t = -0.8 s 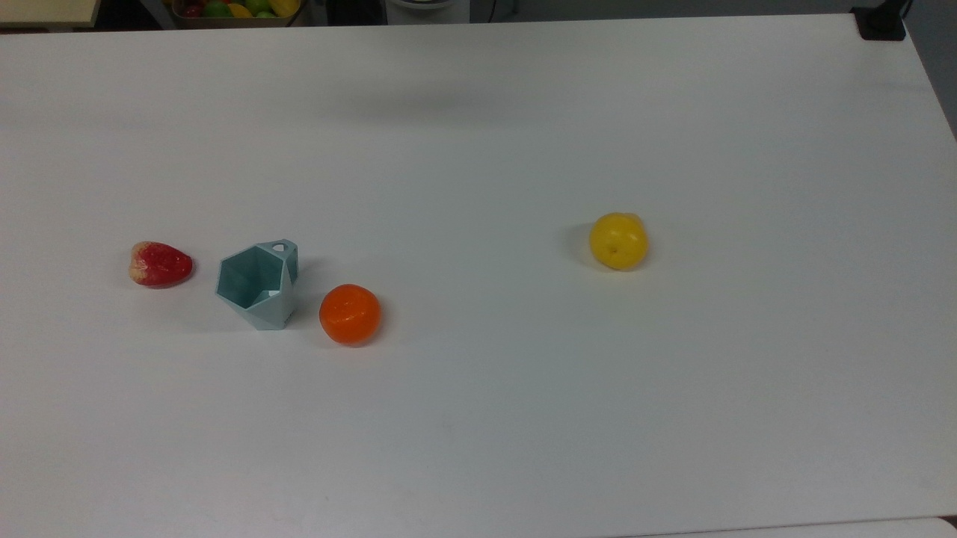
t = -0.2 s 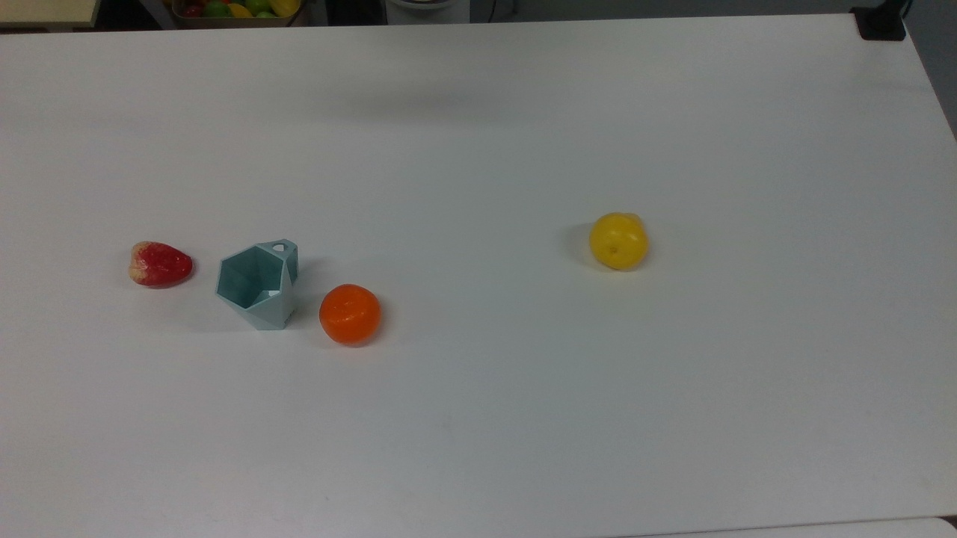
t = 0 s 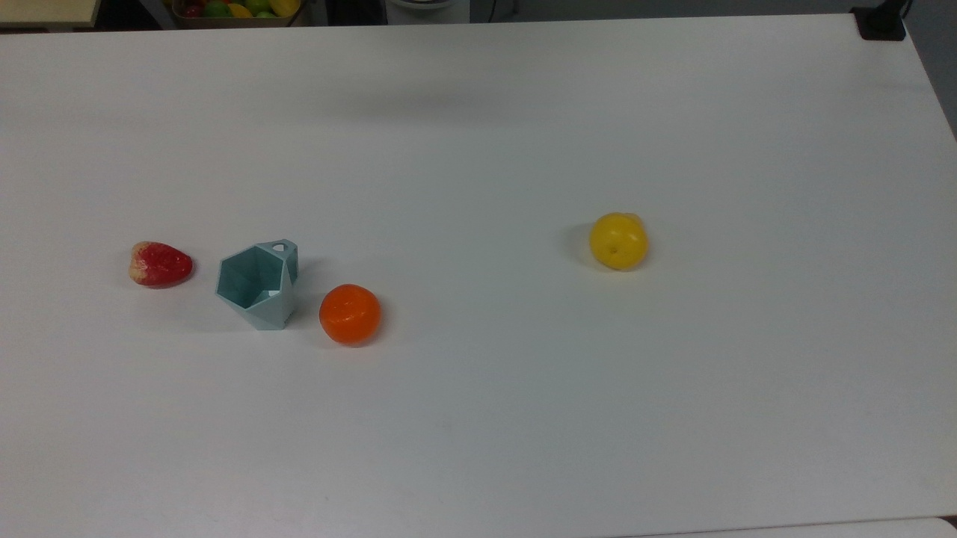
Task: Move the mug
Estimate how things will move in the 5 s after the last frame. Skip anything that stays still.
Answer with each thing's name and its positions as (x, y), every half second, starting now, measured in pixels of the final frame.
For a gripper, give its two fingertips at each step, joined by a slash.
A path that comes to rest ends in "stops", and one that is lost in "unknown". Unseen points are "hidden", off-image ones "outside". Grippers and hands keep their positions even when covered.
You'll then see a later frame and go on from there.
gripper: outside outside outside (200, 12)/(272, 31) (209, 71)/(272, 97) (225, 160)/(284, 189) (238, 205)/(295, 233) (248, 225)/(304, 252) (259, 240)/(312, 265) (274, 254)/(310, 271) (283, 260)/(301, 268)

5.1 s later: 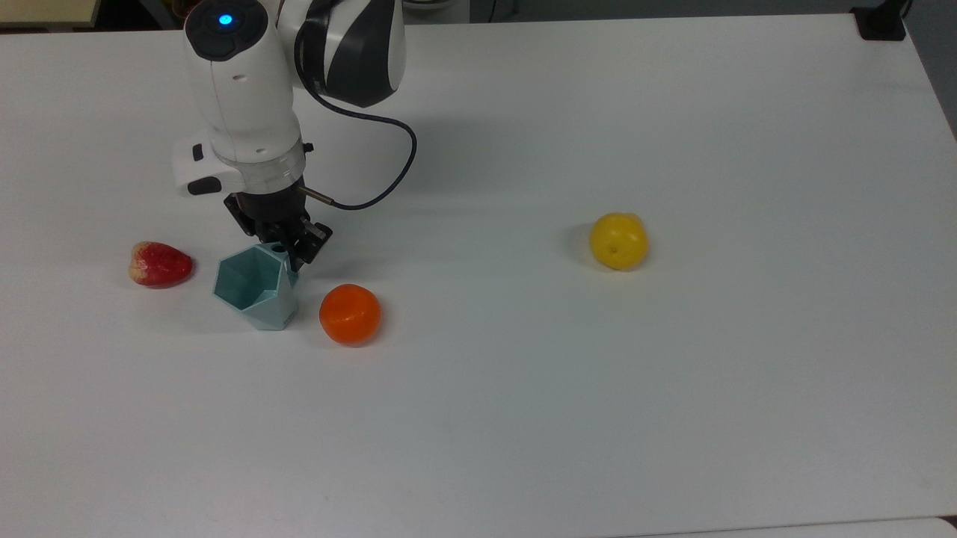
teal hexagonal mug: (257, 285) (257, 285) (250, 273) (253, 206) (305, 157) (341, 130) (354, 137) (363, 153) (372, 168) (380, 173) (378, 173)
gripper: (283, 260)/(300, 268) (283, 260)/(299, 268) (277, 249)/(294, 257) (278, 177)/(296, 184) (337, 114)/(356, 119) (355, 104)/(374, 107) (363, 109)/(382, 111) (374, 134)/(392, 136) (378, 142)/(396, 145) (380, 146)/(403, 149) (361, 141)/(420, 148)

